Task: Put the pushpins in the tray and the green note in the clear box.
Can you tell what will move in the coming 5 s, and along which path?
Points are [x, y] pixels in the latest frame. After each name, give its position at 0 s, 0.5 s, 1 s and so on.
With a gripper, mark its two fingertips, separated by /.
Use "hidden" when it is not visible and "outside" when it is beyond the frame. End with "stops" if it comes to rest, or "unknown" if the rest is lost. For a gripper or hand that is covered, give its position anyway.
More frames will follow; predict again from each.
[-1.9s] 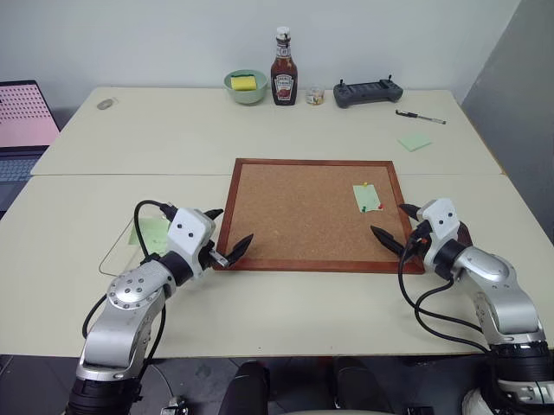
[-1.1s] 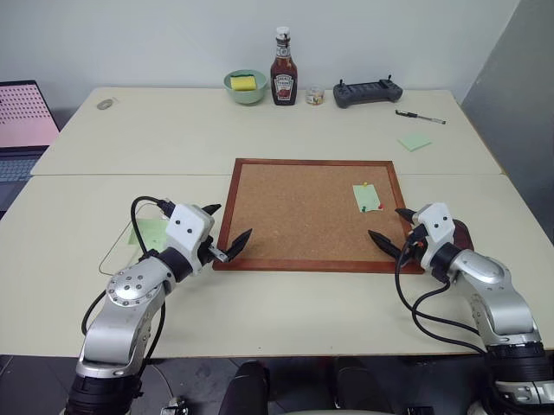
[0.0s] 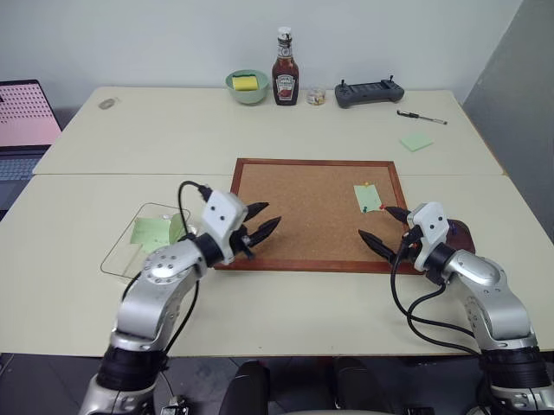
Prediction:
yellow pushpin: [365, 184] [365, 184] [365, 184] [365, 184] [365, 184] [365, 183] [367, 180] [375, 172] [422, 174] [452, 229] [441, 237]
left gripper: [269, 203]/[281, 216] [300, 213]/[302, 217] [309, 219]/[309, 222] [310, 222]/[310, 224] [310, 222]/[310, 225] [310, 222]/[310, 225] [310, 223]/[310, 225] [311, 224]/[311, 226] [313, 226]/[313, 228] stops
right gripper: [383, 207]/[357, 229] [385, 202]/[357, 221] [375, 178]/[348, 192] [374, 177]/[352, 187] [369, 182]/[359, 186] [366, 182]/[363, 185] [368, 179]/[365, 182] [375, 171]/[372, 174] [422, 172]/[418, 175] [453, 228]/[450, 231] [459, 227]/[445, 243]

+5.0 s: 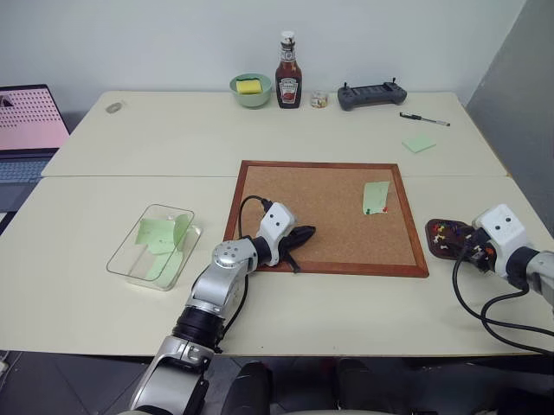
red pushpin: [384, 209] [384, 209] [384, 209] [387, 203] [390, 196] [419, 214] [450, 233] [457, 239] hidden hidden hidden
right gripper: [459, 227]/[445, 243] [407, 201]/[387, 216] [392, 202]/[377, 212] [391, 198]/[383, 204] [391, 194]/[388, 197] [419, 212]/[417, 216] [450, 231]/[447, 235] [464, 230]/[453, 242] [441, 215]/[425, 231] [392, 209]/[380, 221] [380, 209]/[373, 217]

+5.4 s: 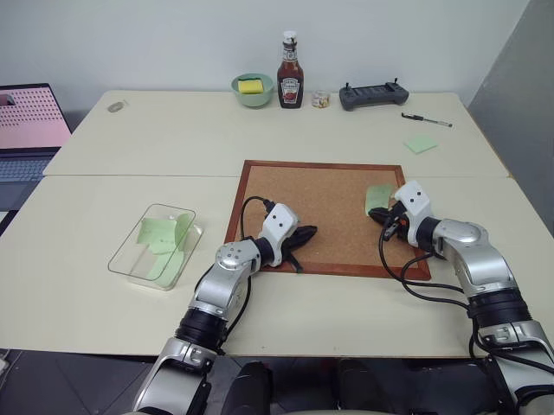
green pushpin: [370, 213] [366, 199] [380, 201] [424, 220] [459, 241] hidden hidden hidden hidden hidden hidden
green paper note: [378, 200] [382, 205] [383, 206] [383, 206] [383, 206] [383, 205] [382, 205] [382, 205] [382, 205] [376, 205] [355, 211]
left gripper: [317, 227]/[317, 229] [317, 227]/[317, 229] [317, 227]/[317, 229] [316, 227]/[316, 230] [316, 227]/[316, 230] [311, 220]/[316, 230] [305, 212]/[315, 230] [302, 206]/[316, 231] [304, 206]/[317, 231] [305, 206]/[318, 233] [304, 200]/[317, 234]
right gripper: [370, 210]/[368, 214] [366, 196]/[363, 199] [380, 198]/[378, 201] [423, 218]/[421, 222] [464, 234]/[454, 245] [436, 223]/[422, 238] [408, 211]/[389, 232] [380, 201]/[358, 224] [376, 205]/[366, 214] [370, 206]/[365, 210] [352, 213]/[347, 216]

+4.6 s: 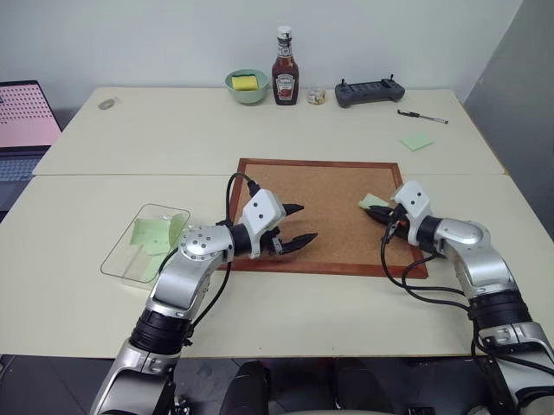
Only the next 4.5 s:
green paper note: [375, 205] [350, 213] [335, 224] [331, 226] [327, 229] [325, 231] [323, 230] [247, 193] [144, 219] [142, 238]
left gripper: [305, 207]/[319, 233] [304, 199]/[317, 234] [321, 200]/[330, 237] [327, 214]/[331, 242] [329, 229]/[331, 240] [328, 233]/[329, 237] [324, 233]/[325, 236] [252, 201]/[253, 205] [149, 230]/[151, 233] [123, 237]/[135, 247]
right gripper: [369, 207]/[364, 210] [348, 214]/[343, 218] [334, 225]/[329, 229] [331, 227]/[326, 231] [329, 227]/[323, 232] [327, 229]/[323, 234] [333, 224]/[324, 246] [327, 202]/[318, 238] [296, 212]/[298, 258] [286, 218]/[292, 264]

